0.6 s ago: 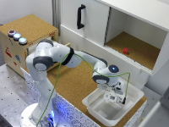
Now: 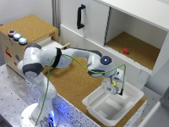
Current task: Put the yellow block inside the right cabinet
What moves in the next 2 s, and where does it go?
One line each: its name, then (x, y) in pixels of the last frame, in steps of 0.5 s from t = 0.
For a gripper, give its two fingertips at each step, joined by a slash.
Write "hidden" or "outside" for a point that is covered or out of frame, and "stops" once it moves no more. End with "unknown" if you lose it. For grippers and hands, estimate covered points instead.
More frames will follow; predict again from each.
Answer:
yellow block: (114, 84) (122, 72) (128, 60) (128, 54) (130, 54)
gripper: (116, 81)/(112, 80) (123, 69)/(120, 68) (129, 57)/(125, 56) (129, 51)/(126, 49) (132, 51)/(129, 50)

